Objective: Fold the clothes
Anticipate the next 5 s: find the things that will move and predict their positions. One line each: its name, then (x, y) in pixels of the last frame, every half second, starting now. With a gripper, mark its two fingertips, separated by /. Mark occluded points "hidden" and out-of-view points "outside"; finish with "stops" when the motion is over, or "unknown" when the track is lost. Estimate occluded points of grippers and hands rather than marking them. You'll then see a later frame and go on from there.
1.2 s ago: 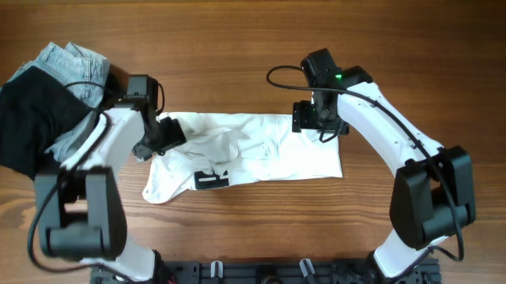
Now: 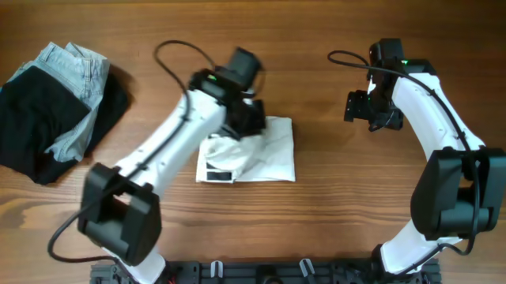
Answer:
white T-shirt with black print: (248, 150) (245, 147) (244, 146) (244, 146) (251, 145) (256, 144) (238, 132) (151, 103) (45, 91) (41, 97) (38, 100)
robot's left gripper: (250, 132)/(258, 131) (203, 96)/(215, 90) (109, 108)/(121, 91) (109, 108)/(121, 91) (126, 111)/(142, 94) (190, 128)/(214, 116) (224, 126)/(227, 125) (91, 55)/(91, 54) outside (33, 76)/(71, 53) (105, 129)/(146, 113)
robot's right gripper: (351, 117)/(382, 122) (317, 123)/(345, 123) (213, 158)/(240, 137) (226, 156)/(231, 154) (314, 139)/(327, 139) (313, 157)/(334, 153) (324, 149)/(343, 147) (346, 130)/(366, 132) (345, 128)/(366, 130) (337, 78)/(374, 84) (372, 102)/(413, 110)

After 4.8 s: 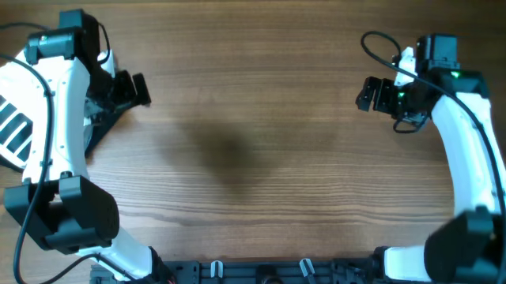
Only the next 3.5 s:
robot's left gripper: (109, 122)/(149, 107) (92, 150)/(139, 136) (96, 190)/(144, 177) (97, 192)/(144, 178) (97, 192)/(144, 178) (97, 192)/(144, 178) (91, 176)/(139, 163) (122, 147)/(164, 145)
robot's right gripper: (359, 99)/(395, 110) (377, 136)/(421, 141) (372, 135)/(415, 141) (369, 141)/(417, 137) (359, 148)/(403, 144) stops

